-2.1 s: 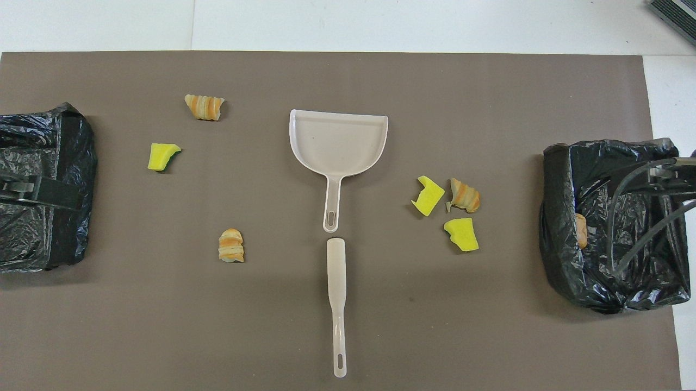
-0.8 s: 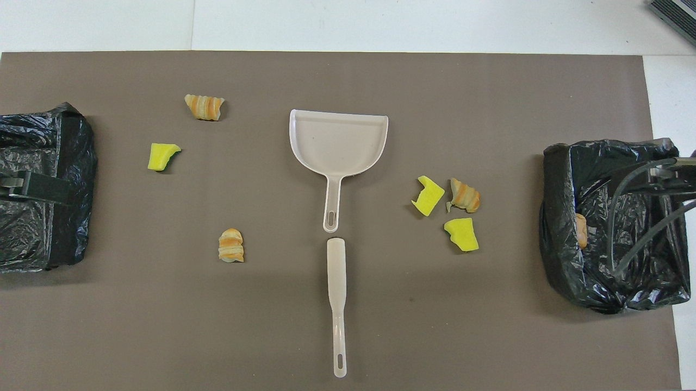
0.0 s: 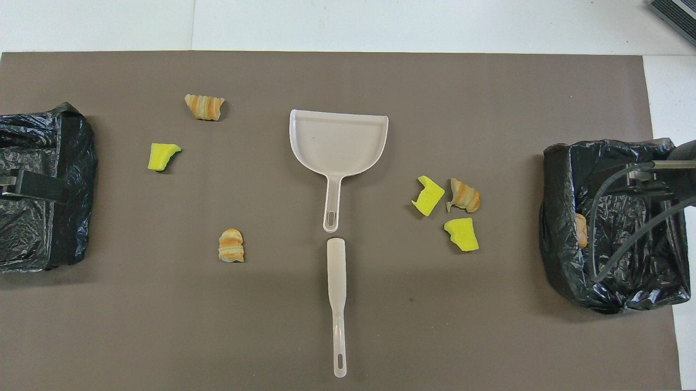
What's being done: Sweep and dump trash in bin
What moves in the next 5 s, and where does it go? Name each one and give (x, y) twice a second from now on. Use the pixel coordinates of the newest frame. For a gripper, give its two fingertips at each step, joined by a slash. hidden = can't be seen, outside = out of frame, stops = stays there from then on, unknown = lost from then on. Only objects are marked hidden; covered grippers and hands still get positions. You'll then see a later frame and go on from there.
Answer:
beige dustpan: (337, 152) (337, 152) (337, 152) (337, 152) (337, 152) (337, 153) (339, 154) (352, 155) (371, 131) (395, 154) (404, 181)
robot's left gripper: (60, 194)/outside (62, 194)/outside (70, 199)/(5, 197) (165, 224)/(113, 215) (211, 268)/(163, 254) (266, 301)/(219, 289) (318, 332)/(273, 324) (347, 340)/(304, 333) (362, 333)/(321, 326) (363, 335)/(323, 330) (354, 336)/(337, 334)
robot's right gripper: (655, 194)/(594, 191) (589, 171)/(531, 168) (456, 144)/(409, 132) (384, 172)/(344, 156) (366, 191)/(328, 175) (359, 204)/(320, 193) (346, 203)/(331, 200) (356, 199)/(342, 197) (399, 179)/(384, 182) (450, 187)/(439, 196) (468, 196)/(464, 209)

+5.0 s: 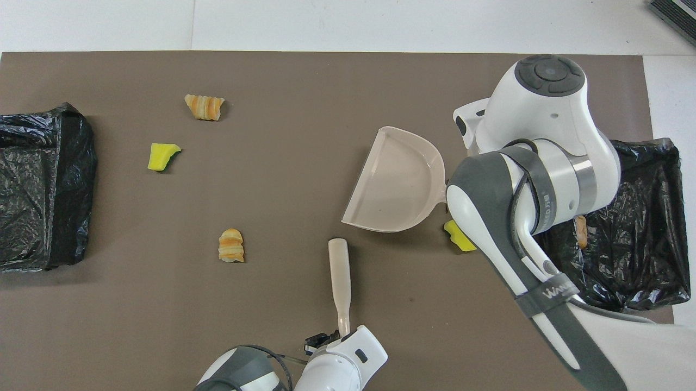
beige dustpan: (405, 184) (404, 186) (404, 189) (362, 206) (358, 207) stops
beige hand brush: (343, 304) (331, 293) (313, 282) (208, 200) (153, 138) (174, 129) (195, 155) (240, 188) (295, 227) (274, 224) (177, 212)
striped croissant piece: (204, 106) (204, 106) (204, 106) (204, 106) (204, 106) (216, 119) (233, 139) (264, 164) (306, 192) (302, 195) (292, 196)
robot's left gripper: (352, 336)/(338, 334) (333, 320)/(321, 320) (285, 281)/(272, 281) (207, 233)/(194, 233) (144, 170)/(131, 167) (149, 142)/(138, 135) (187, 198)/(177, 190) (250, 238)/(240, 232) (296, 263)/(285, 259) (250, 248)/(237, 248) (149, 228)/(136, 233)
robot's right gripper: (469, 195)/(464, 208) (470, 189)/(467, 203) (455, 191)/(453, 206) (417, 205)/(415, 219) (416, 206)/(413, 220) (416, 207)/(414, 220) (415, 208)/(412, 222) (415, 208)/(412, 222) (415, 209)/(412, 222) (415, 209)/(412, 222) (408, 215)/(403, 228)

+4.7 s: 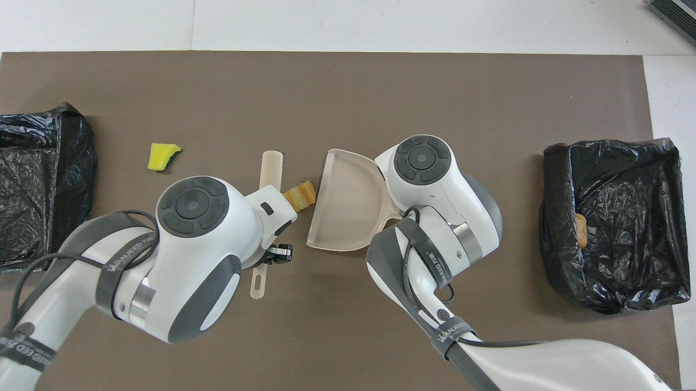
beige hand brush: (265, 220) (134, 207) (175, 219) (239, 222) (178, 189) (178, 187) (250, 206) (305, 236) (265, 256) (234, 271) (233, 278)
striped croissant piece: (298, 197) (290, 196) (289, 195) (289, 195) (289, 195) (289, 195) (289, 195) (342, 214) (353, 218) stops
yellow sponge piece: (163, 156) (163, 156) (178, 152) (188, 156) (190, 155) (201, 158) (274, 176) (331, 191) (341, 193) stops
robot's left gripper: (217, 235)/(204, 237) (136, 237)/(124, 240) (177, 251)/(166, 253) (248, 254)/(237, 256) (187, 221)/(175, 224) (187, 216)/(176, 219) (257, 237)/(246, 238) (321, 272)/(309, 273) (291, 275)/(279, 282) (244, 311)/(233, 320) (251, 308)/(240, 315)

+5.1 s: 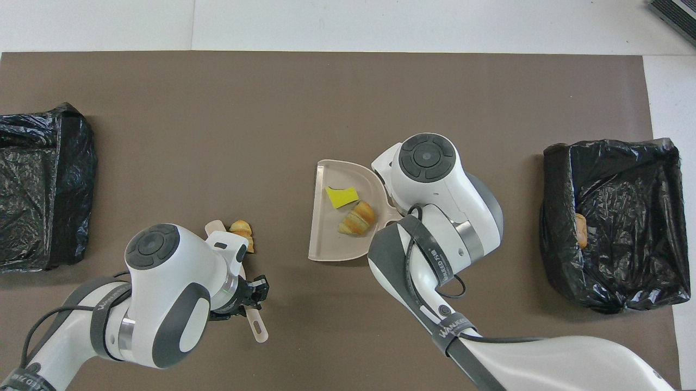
beige dustpan: (353, 211) (353, 211) (353, 211) (354, 210) (380, 193) (428, 177) (468, 174) (672, 206) (687, 247) (683, 248) (664, 221)
beige hand brush: (236, 279) (300, 258) (299, 243) (272, 231) (272, 283) (301, 327) (315, 339) (322, 347) stops
striped croissant piece: (358, 219) (358, 219) (358, 219) (360, 219) (383, 202) (430, 189) (470, 188) (677, 223) (687, 255) (683, 250) (602, 228)
yellow sponge piece: (341, 197) (341, 197) (349, 194) (354, 192) (380, 174) (430, 158) (471, 154) (679, 188) (680, 221) (668, 218) (584, 198)
striped croissant piece: (241, 237) (310, 208) (325, 204) (333, 202) (356, 184) (402, 166) (440, 163) (649, 197) (648, 237) (619, 243) (598, 256)
robot's left gripper: (258, 302)/(247, 308) (320, 284)/(309, 288) (343, 276)/(332, 279) (281, 257)/(269, 262) (284, 312)/(271, 315) (318, 365)/(305, 368) (335, 386)/(323, 388) (337, 381)/(312, 386) (287, 295)/(244, 307) (224, 215)/(179, 228) (127, 190)/(76, 198)
robot's right gripper: (412, 208)/(410, 222) (412, 208)/(410, 222) (412, 208)/(410, 222) (412, 208)/(411, 222) (438, 195)/(436, 209) (499, 186)/(496, 201) (621, 192)/(619, 208) outside outside outside outside

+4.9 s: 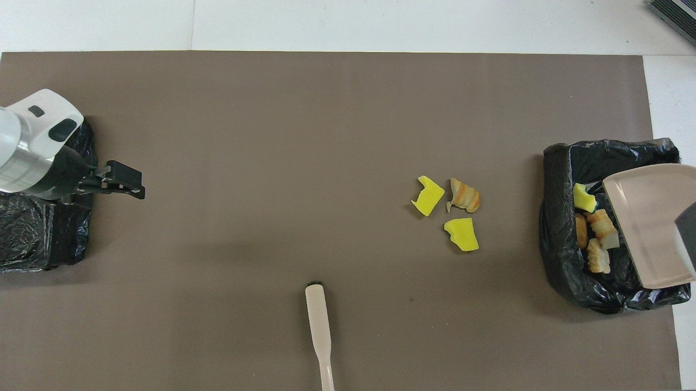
beige dustpan: (666, 225) (660, 208) (622, 193) (503, 166) (383, 136) (339, 132) (329, 137) (326, 140) stops
robot's left gripper: (141, 192)/(92, 202) (122, 186)/(68, 193) (125, 175)/(71, 180) (107, 187)/(48, 183) (81, 212)/(16, 205) (81, 219)/(17, 212) (89, 228)/(27, 221) (88, 228)/(26, 220) (105, 208)/(46, 200) (159, 181)/(105, 173) (247, 164)/(201, 160)
robot's right gripper: outside outside outside (532, 171)/(526, 187) (416, 176)/(403, 185) (354, 184)/(341, 187) (343, 188)/(329, 188) (342, 184)/(324, 185) (365, 190)/(323, 192) (402, 233)/(353, 237) (376, 349)/(329, 359)

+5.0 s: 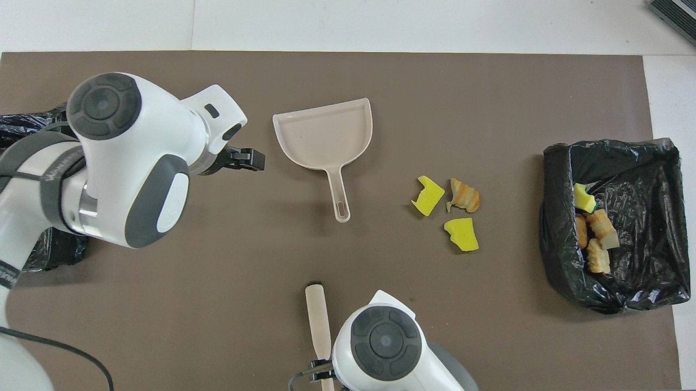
beige dustpan: (326, 142) (326, 142) (326, 142) (326, 142) (328, 141) (276, 108) (253, 105) (274, 151) (302, 208) (325, 222) (327, 217)
beige hand brush: (322, 348) (322, 348) (322, 348) (325, 347) (331, 338) (399, 280) (477, 236) (521, 231) (512, 232) (487, 228) (429, 217)
yellow sponge piece: (428, 195) (428, 195) (428, 195) (428, 195) (428, 195) (428, 195) (428, 195) (428, 195) (428, 195) (427, 195) (392, 209)
striped croissant piece: (464, 195) (464, 195) (464, 195) (464, 195) (464, 195) (464, 195) (464, 195) (464, 195) (464, 195) (453, 194) (403, 193)
robot's left gripper: (256, 164)/(210, 160) (321, 181)/(279, 178) (359, 200)/(320, 203) (349, 196)/(329, 199) (327, 188)/(313, 188) (262, 160)/(248, 157) (213, 159)/(200, 152) (209, 180)/(203, 167) (236, 225)/(235, 211) (257, 236)/(255, 222) (264, 240)/(261, 226)
robot's right gripper: (376, 358)/(329, 368) (358, 385)/outside (348, 384)/outside (336, 384)/(324, 387) (348, 357)/(336, 357) (403, 323)/(389, 322) (492, 269)/(479, 270) (545, 262)/(532, 265) (528, 263)/(517, 267) (501, 258)/(490, 260) (443, 251)/(433, 252)

